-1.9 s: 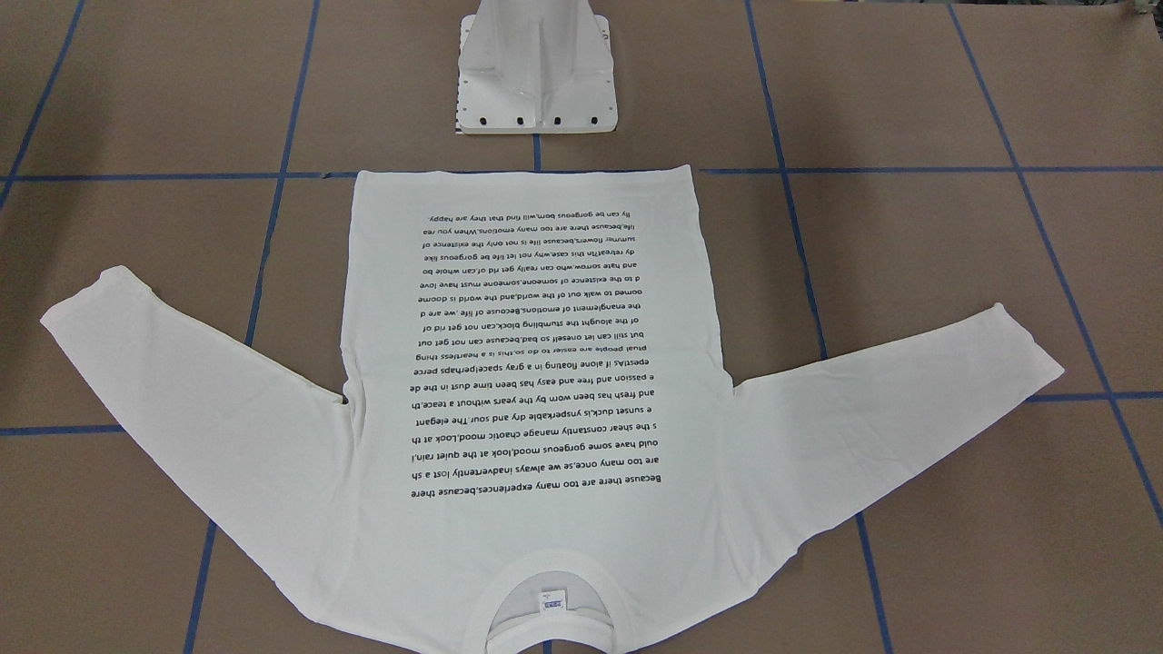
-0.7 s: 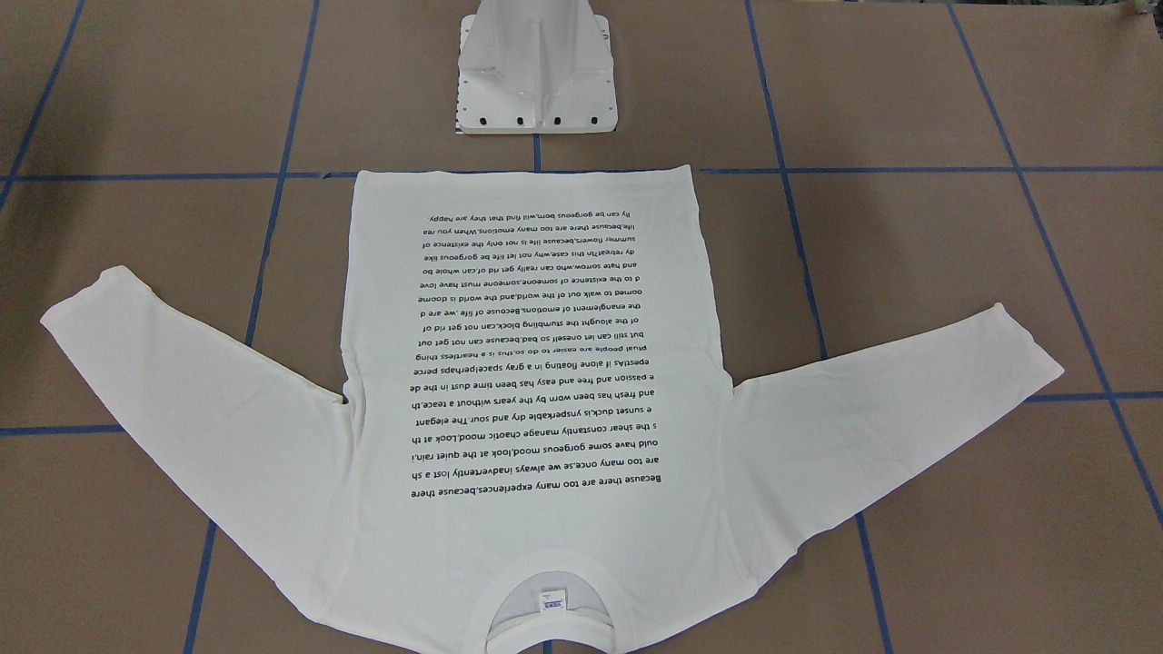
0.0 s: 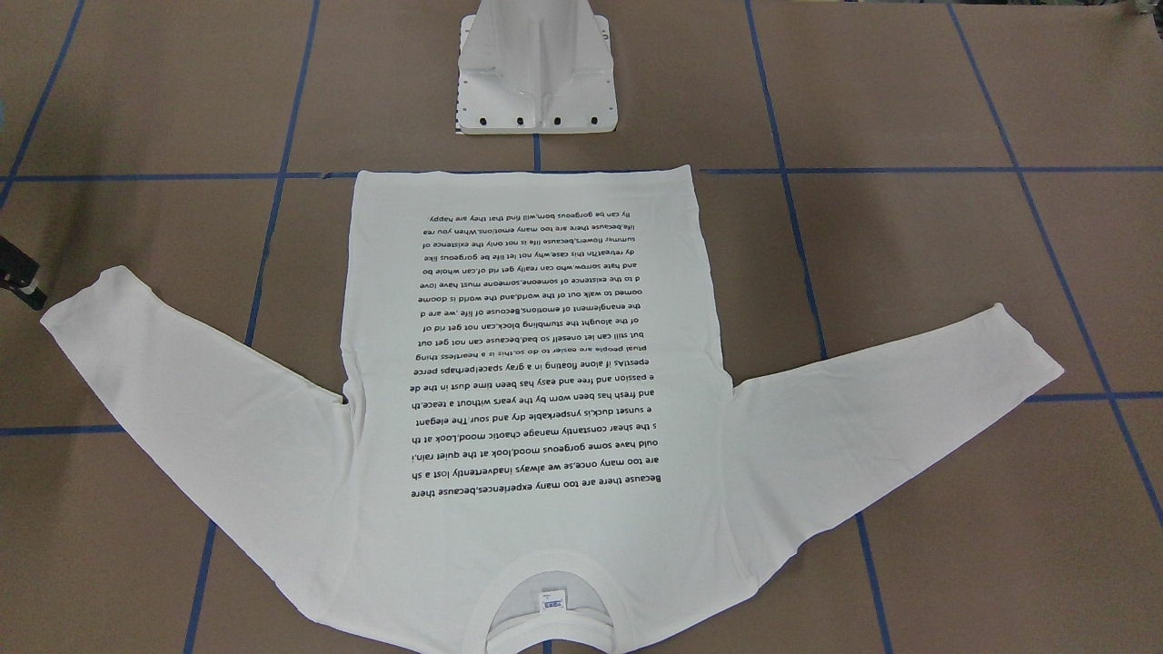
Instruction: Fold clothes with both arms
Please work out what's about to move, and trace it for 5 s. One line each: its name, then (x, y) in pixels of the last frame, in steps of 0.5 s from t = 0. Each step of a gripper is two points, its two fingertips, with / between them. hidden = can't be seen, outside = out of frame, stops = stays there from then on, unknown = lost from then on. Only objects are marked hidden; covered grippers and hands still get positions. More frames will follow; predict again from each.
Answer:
white long-sleeve printed shirt: (543, 416) (543, 416) (543, 416) (543, 416) (543, 416) (543, 416) (543, 416) (545, 416) (549, 416) (559, 417) (577, 419)
robot's right gripper: (39, 305)/outside (86, 318)/(29, 324) (77, 318)/(25, 321) (72, 318)/(23, 320) (72, 318)/(29, 320) (72, 319)/(37, 321) (65, 321)/(52, 321) (71, 311)/(70, 311) (86, 294)/(85, 294) (156, 305)/(154, 304) (314, 363)/(312, 363)

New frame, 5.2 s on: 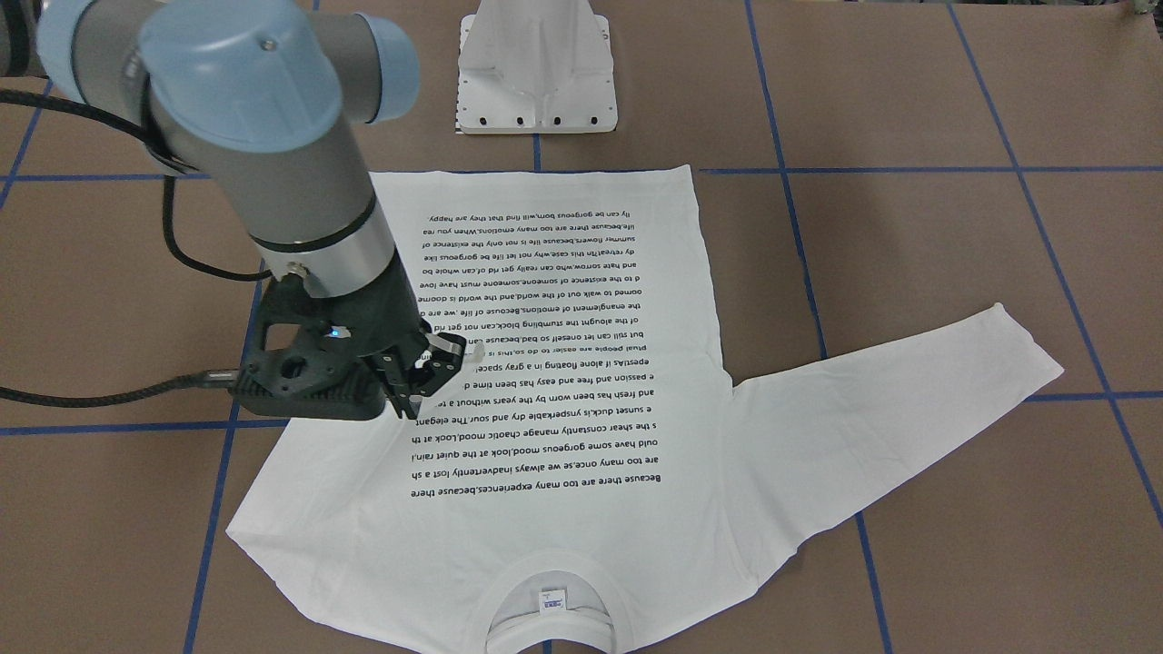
robot's left gripper: outside outside outside outside outside outside outside/(1161, 231) outside/(1108, 257) (1117, 304)/(1054, 287) (1049, 310)/(993, 295) (1036, 316)/(981, 301)
robot's right gripper: (406, 407)/(405, 407) (562, 418)/(560, 418) (618, 395)/(616, 395) (642, 399)/(640, 399) (690, 399)/(641, 399) (697, 393)/(619, 392) (570, 394)/(482, 396) (319, 371)/(224, 389) (216, 339)/(120, 359) (209, 335)/(113, 354) (208, 333)/(113, 352)

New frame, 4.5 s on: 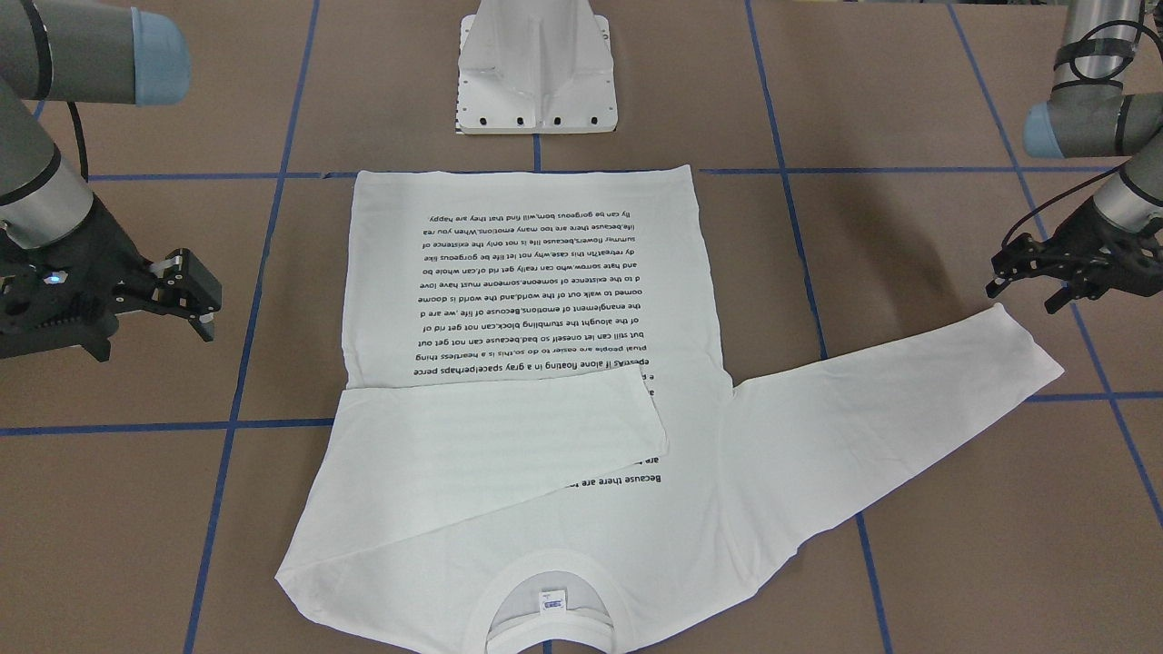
robot's left gripper: (1046, 310)/(990, 295) (1036, 316)/(982, 301) (1024, 317)/(973, 303) (1016, 317)/(970, 304) (1012, 317)/(971, 305) (1005, 315)/(977, 307) (1006, 314)/(978, 306) (999, 313)/(982, 308) (989, 310)/(988, 310) (979, 308)/(978, 308) (931, 343)/(930, 343)

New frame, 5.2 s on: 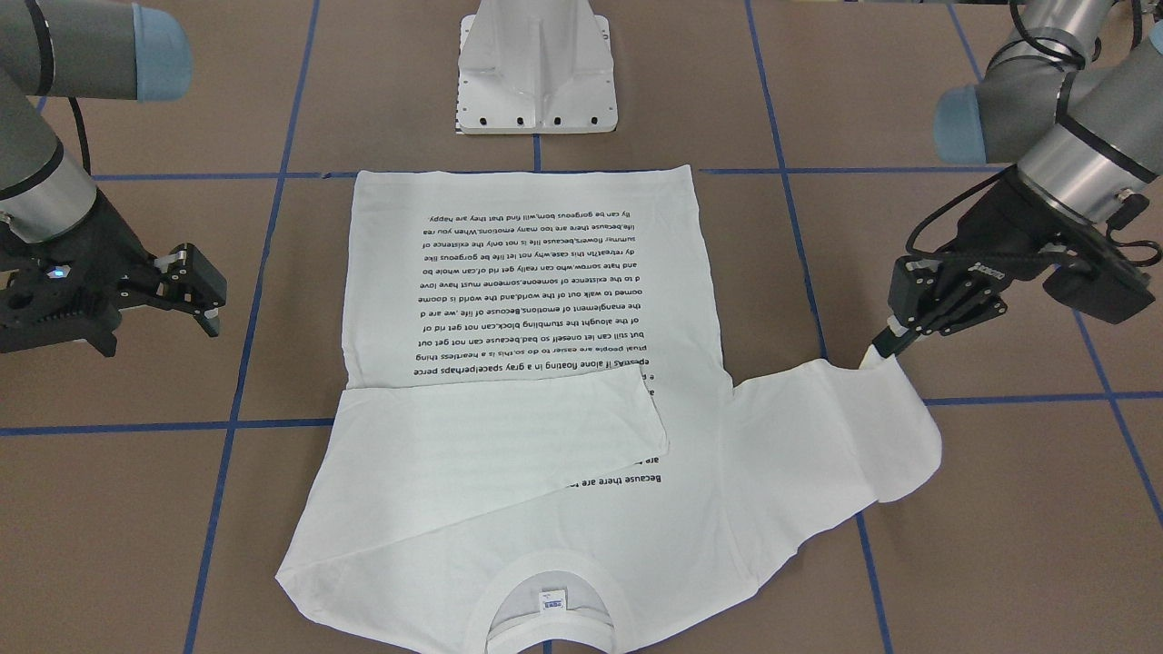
white long-sleeve printed shirt: (576, 423) (558, 422) (540, 422) stops
robot's left gripper: (878, 352)/(877, 351) (665, 320)/(664, 320) (534, 301)/(534, 301) (499, 317)/(479, 312) (499, 308)/(432, 294) (633, 309)/(564, 292) (812, 351)/(734, 325) (922, 364)/(842, 329) stops
robot's right gripper: (214, 331)/(119, 349) (215, 330)/(120, 349) (214, 329)/(118, 348) (215, 330)/(121, 347) (250, 331)/(160, 346) (322, 333)/(236, 346) (461, 359)/(380, 362) (574, 382)/(501, 378) (605, 372)/(540, 365) (602, 367)/(543, 362) (576, 367)/(542, 367)

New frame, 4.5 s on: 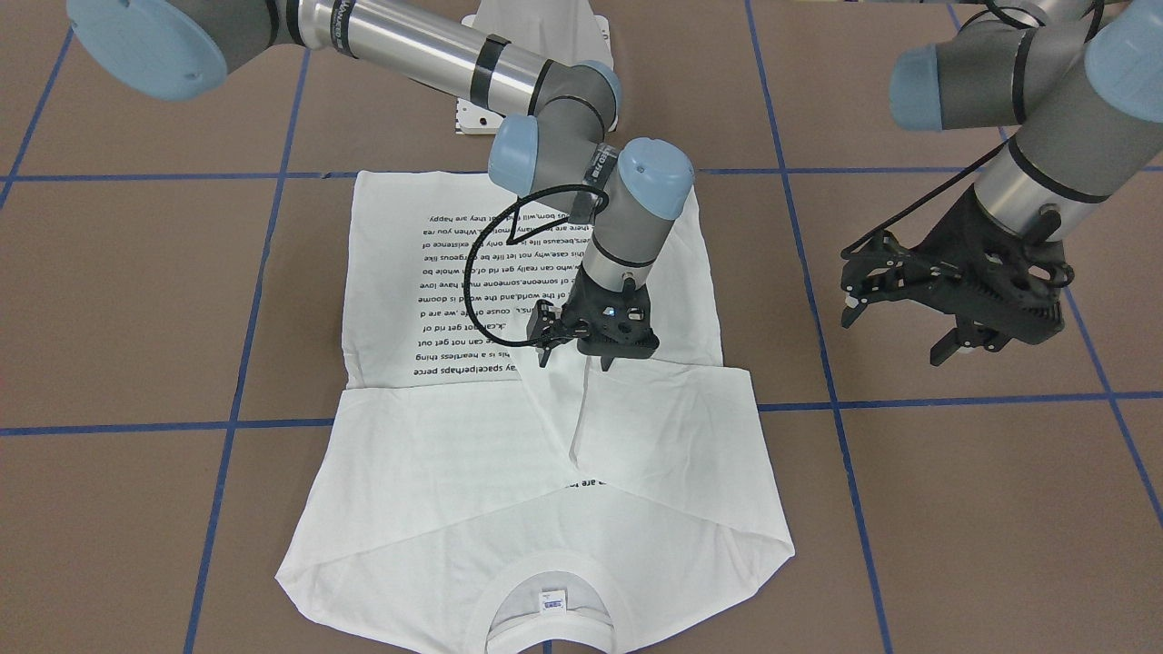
robot's left gripper: (928, 358)/(846, 322) (926, 357)/(844, 321) (925, 357)/(844, 321) (923, 357)/(842, 321) (917, 351)/(836, 317) (859, 303)/(782, 280) (784, 249)/(713, 233) (744, 208)/(682, 194) (721, 177)/(668, 170) (717, 180)/(666, 176) (709, 184)/(661, 181)
robot's right gripper: (601, 366)/(542, 362) (573, 367)/(542, 367) (532, 386)/(529, 387) (477, 430)/(455, 435) (454, 447)/(388, 465) (460, 386)/(384, 404) (387, 287)/(312, 299) (385, 215)/(316, 222) (393, 182)/(329, 188) stops

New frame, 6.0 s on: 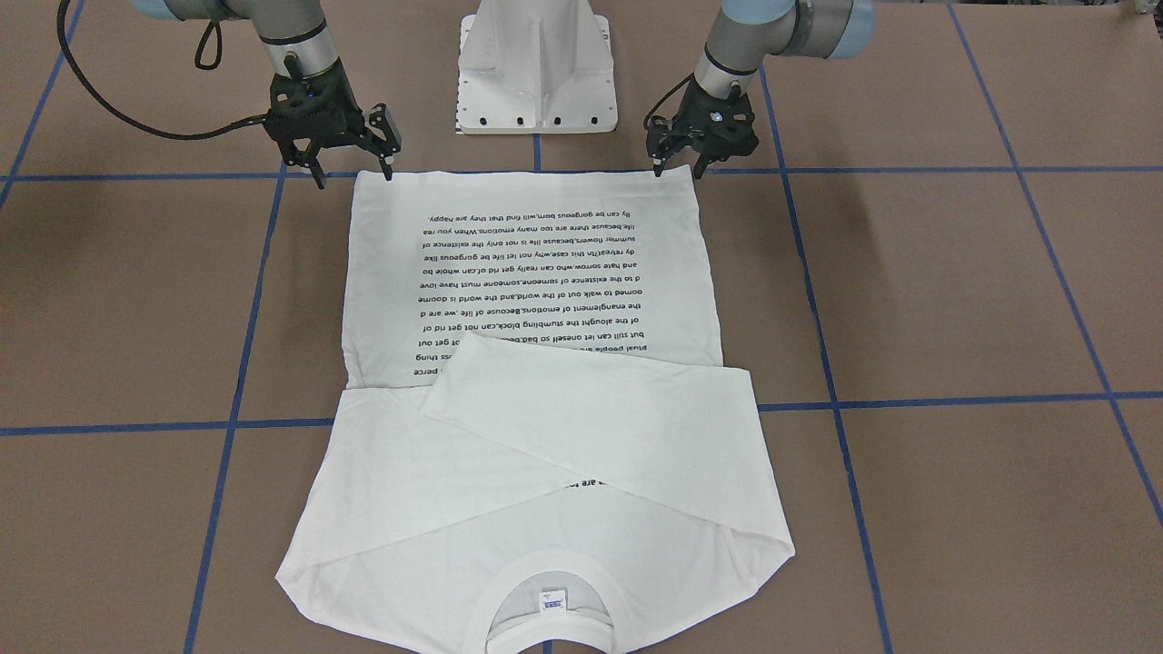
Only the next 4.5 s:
white long-sleeve printed shirt: (536, 421) (536, 421) (536, 420) (536, 419) (536, 417) (536, 416) (536, 415) (536, 414) (536, 397) (536, 387)
robot's left gripper: (696, 176)/(656, 174) (677, 177)/(667, 176) (671, 167)/(669, 167) (661, 150)/(659, 150) (658, 146)/(656, 145) (657, 144)/(655, 144) (656, 143)/(654, 143) (656, 143)/(654, 143) (654, 137)/(652, 136) (667, 50)/(664, 50)
robot's right gripper: (388, 180)/(327, 187) (388, 180)/(327, 188) (387, 180)/(327, 185) (396, 171)/(339, 173) (390, 177)/(345, 177) (379, 184)/(339, 184) (379, 181)/(345, 182) (375, 181)/(358, 182) (362, 174)/(360, 174) (333, 93)/(331, 93)

